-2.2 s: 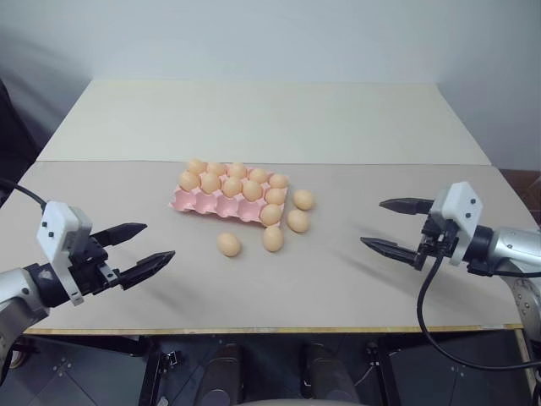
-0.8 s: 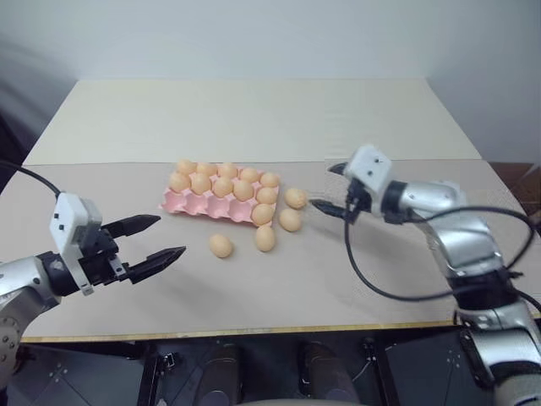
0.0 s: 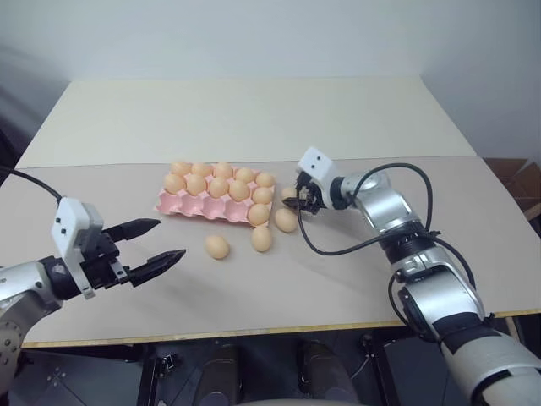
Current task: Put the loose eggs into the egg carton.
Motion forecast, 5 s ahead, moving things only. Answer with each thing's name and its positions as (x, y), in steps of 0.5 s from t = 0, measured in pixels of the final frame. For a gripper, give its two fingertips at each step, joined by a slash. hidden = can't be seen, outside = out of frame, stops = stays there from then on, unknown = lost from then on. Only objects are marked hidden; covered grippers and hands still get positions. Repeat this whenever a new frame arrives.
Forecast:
brown egg: (291, 197) (282, 165) (236, 194) (232, 206) (233, 208) (234, 208) (235, 208) (232, 209) (227, 209) stops
brown egg: (286, 220) (283, 221) (281, 222) (284, 222) (283, 222) (284, 221) (284, 221) (285, 208) (271, 182) (210, 184) (203, 199)
left gripper: (161, 222)/(186, 250) (157, 215)/(183, 245) (154, 211)/(180, 241) (145, 211)/(171, 240) (131, 215)/(157, 243) (135, 216)/(160, 246) (139, 218)/(164, 248) (141, 217)/(165, 248) (137, 212)/(161, 243) (122, 211)/(151, 238) (123, 213)/(153, 241)
right gripper: (297, 184)/(281, 201) (288, 154)/(274, 169) (240, 184)/(226, 202) (288, 185)/(274, 214) (349, 197)/(336, 233) (326, 199)/(313, 233) (303, 202)/(289, 233) (292, 197)/(277, 220) (278, 174)/(262, 194) (219, 175)/(205, 195) (216, 162)/(202, 186)

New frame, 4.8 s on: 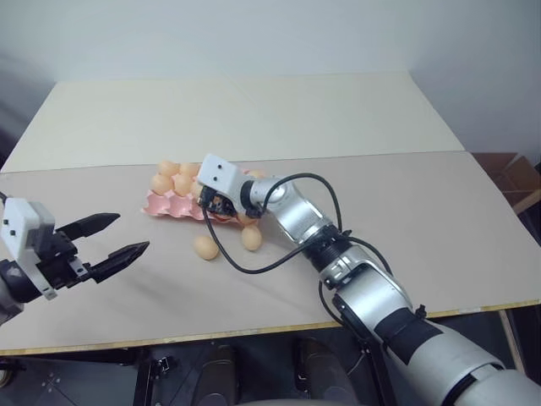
brown egg: (203, 195) (202, 205) (201, 205) (204, 204) (203, 205) (204, 204) (201, 205) (198, 205) (196, 206) stops
brown egg: (251, 238) (254, 238) (254, 238) (256, 238) (255, 237) (252, 231) (234, 209) (216, 186) (188, 170) (181, 183) (176, 193)
left gripper: (120, 215)/(150, 242) (128, 210)/(156, 239) (137, 213)/(158, 250) (144, 215)/(164, 252) (153, 220)/(173, 254) (148, 220)/(167, 254) (130, 214)/(153, 246) (112, 208)/(138, 238) (103, 205)/(131, 233) (109, 204)/(137, 233) (118, 197)/(145, 226)
right gripper: (211, 184)/(198, 201) (225, 130)/(207, 163) (331, 185)/(316, 220) (340, 216)/(329, 251) (289, 212)/(275, 242) (259, 220)/(245, 238) (242, 199)/(229, 217) (225, 178)/(213, 195) (199, 163)/(191, 180) (195, 174)/(188, 193) (192, 166)/(169, 187)

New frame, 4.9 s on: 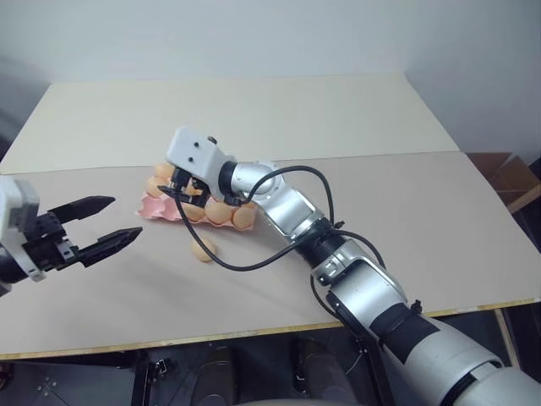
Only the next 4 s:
brown egg: (219, 212) (221, 212) (223, 212) (226, 211) (229, 211) (228, 211) (231, 211) stops
brown egg: (194, 209) (197, 208) (199, 208) (202, 207) (205, 206) (205, 206) (208, 206) stops
brown egg: (176, 191) (175, 200) (176, 204) (180, 203) (182, 202) (182, 202) (185, 202) (189, 203) (189, 204)
brown egg: (203, 250) (205, 248) (207, 247) (210, 247) (213, 246) (205, 236) (162, 196) (163, 197) (168, 203)
left gripper: (116, 199)/(143, 228) (127, 190)/(153, 218) (143, 208)/(164, 239) (175, 228)/(195, 257) (203, 228)/(226, 249) (201, 222)/(223, 238) (159, 186)/(180, 195) (150, 178)/(180, 189) (142, 176)/(174, 196)
right gripper: (180, 167)/(157, 187) (238, 159)/(217, 189) (302, 191)/(287, 227) (343, 222)/(331, 261) (343, 217)/(328, 257) (343, 214)/(326, 255) (342, 213)/(324, 252) (344, 212)/(325, 253) (350, 205)/(332, 245)

